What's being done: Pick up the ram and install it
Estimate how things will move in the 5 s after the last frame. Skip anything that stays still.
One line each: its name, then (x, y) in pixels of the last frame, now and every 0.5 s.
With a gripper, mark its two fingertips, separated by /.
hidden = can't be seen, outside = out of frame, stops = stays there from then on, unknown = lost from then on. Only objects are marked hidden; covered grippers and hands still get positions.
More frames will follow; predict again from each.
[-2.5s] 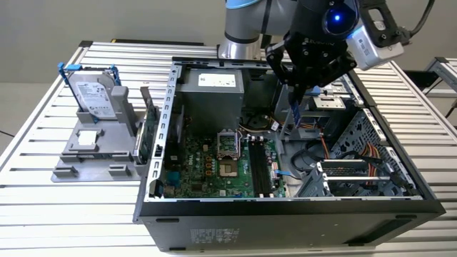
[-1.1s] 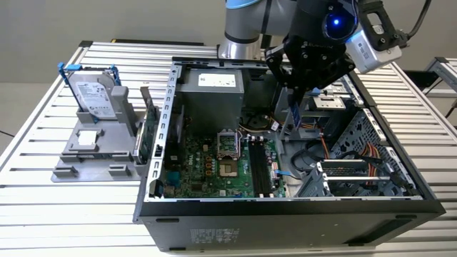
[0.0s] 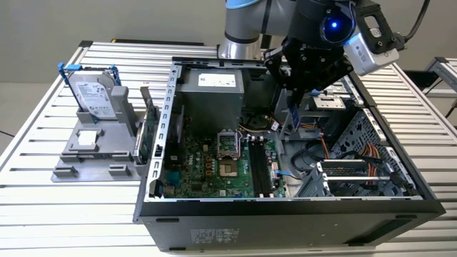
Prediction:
blue RAM stick: (293, 104) (291, 106) (290, 109) (290, 110) (289, 112) (288, 114) (288, 116) (287, 117) (287, 119) (286, 121) (285, 123)
gripper: (293, 104)/(293, 104) (292, 106)/(292, 106) (291, 109)/(291, 109) (290, 111)/(290, 111) (289, 114)/(289, 114) (289, 115)/(289, 115) (289, 115)/(289, 115) (289, 117)/(289, 117) (287, 120)/(287, 120) (287, 121)/(287, 121) (286, 123)/(286, 123)

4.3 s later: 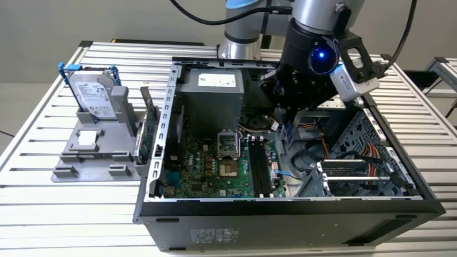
blue RAM stick: (286, 120) (286, 122) (285, 124) (284, 126) (283, 128) (283, 130) (282, 131) (281, 135) (280, 138) stops
gripper: (287, 121)/(287, 121) (286, 123)/(286, 123) (285, 125)/(285, 125) (284, 127)/(284, 127) (284, 129)/(284, 129) (283, 130)/(283, 130) (283, 132)/(283, 132) (282, 133)/(282, 133) (280, 138)/(280, 138) stops

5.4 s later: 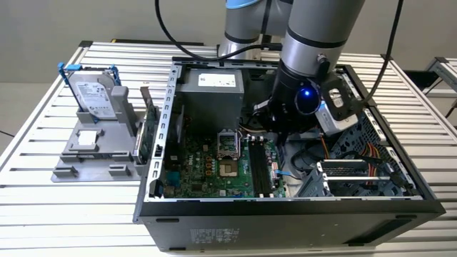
blue RAM stick: (278, 142) (278, 145) (278, 148) (277, 150) (276, 153) (276, 155) (275, 157) (275, 159) (274, 160) stops
gripper: (279, 142)/(279, 142) (279, 146)/(279, 146) (278, 149)/(278, 149) (278, 151)/(278, 151) (278, 154)/(278, 154) (277, 156)/(277, 156) (276, 158)/(276, 158) (275, 160)/(275, 160) stops

